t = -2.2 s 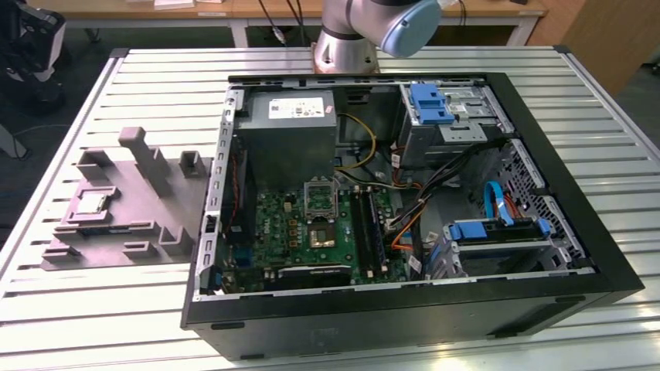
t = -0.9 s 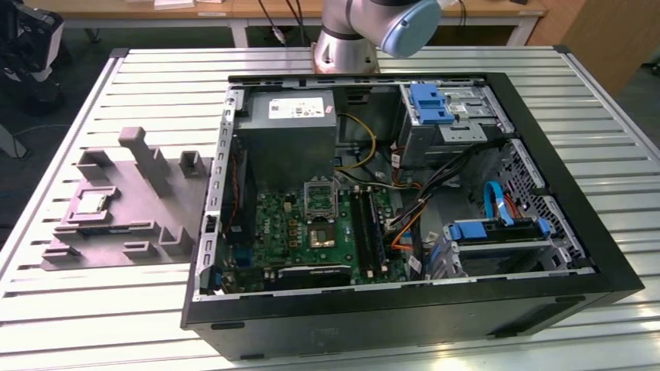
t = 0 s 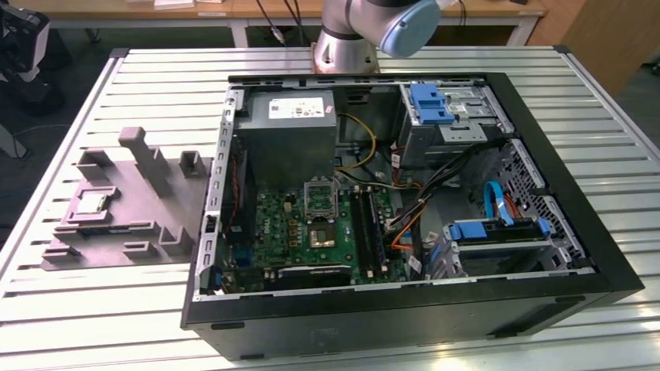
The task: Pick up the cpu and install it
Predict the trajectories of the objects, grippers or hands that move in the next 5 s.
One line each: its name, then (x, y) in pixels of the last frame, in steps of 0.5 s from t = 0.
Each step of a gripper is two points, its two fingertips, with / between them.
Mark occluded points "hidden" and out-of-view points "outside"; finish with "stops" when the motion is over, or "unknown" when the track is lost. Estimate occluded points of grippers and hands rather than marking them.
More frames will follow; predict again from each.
gripper: (41, 104)/(41, 104) (35, 105)/(35, 105) (28, 105)/(27, 105) (20, 106)/(20, 106) (13, 106)/(12, 106) (9, 106)/(8, 106) (6, 106)/(6, 106) (6, 106)/(5, 106) (6, 106)/(5, 106) (10, 106)/(2, 107) (19, 106)/outside

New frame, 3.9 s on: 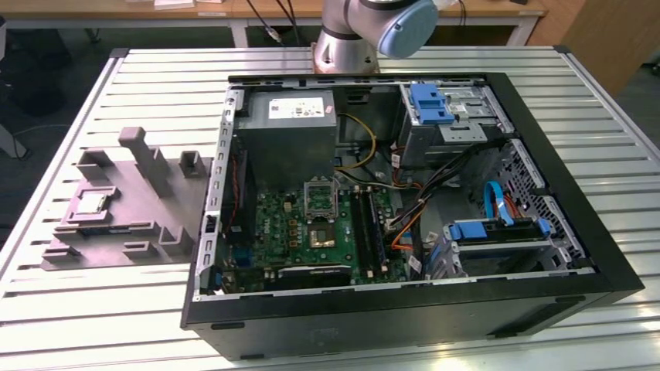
gripper: (6, 106)/(5, 106) (8, 106)/(3, 107) (17, 106)/outside (24, 104)/outside stops

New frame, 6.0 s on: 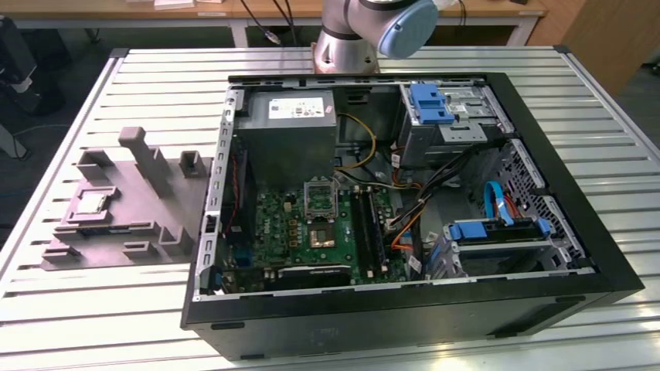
gripper: (35, 115)/outside (36, 116)/outside (38, 119)/outside (40, 120)/outside (43, 123)/outside (46, 127)/(1, 130) (48, 130)/(3, 132) (48, 130)/(3, 132) (48, 130)/(3, 132) (49, 131)/(4, 133) (54, 136)/(10, 139)

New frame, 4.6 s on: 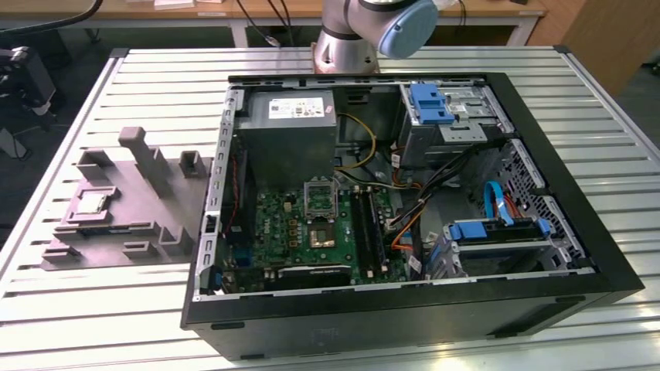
gripper: (51, 133)/(6, 136) (55, 138)/(11, 140) (55, 138)/(12, 141) (56, 139)/(12, 141) (54, 141)/(11, 143) (56, 139)/(12, 141) (56, 139)/(13, 141) (57, 139)/(13, 142) (57, 140)/(14, 142) (58, 140)/(14, 143) (61, 144)/(18, 146)

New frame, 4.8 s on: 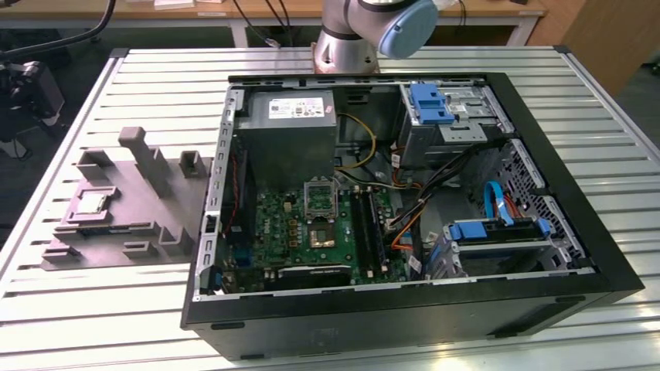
gripper: (60, 143)/(17, 146) (62, 145)/(19, 147) (65, 148)/(22, 151) (65, 148)/(23, 151) (65, 149)/(23, 151) (66, 150)/(24, 153) (69, 153)/(28, 156) (72, 158)/(31, 161) (74, 162)/(34, 164) stops

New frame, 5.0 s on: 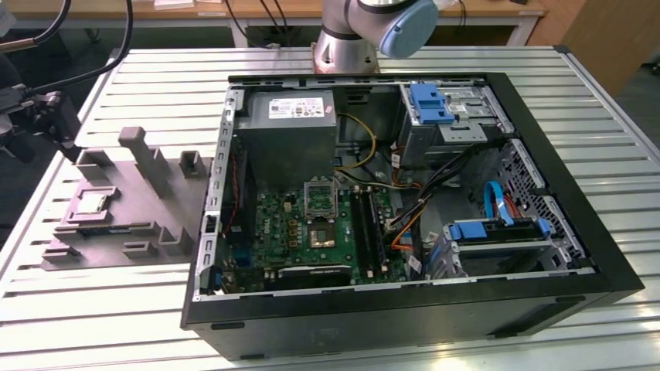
gripper: (78, 164)/(37, 167) (78, 165)/(38, 167) (79, 166)/(39, 168) (82, 169)/(42, 172) (83, 171)/(44, 173) stops

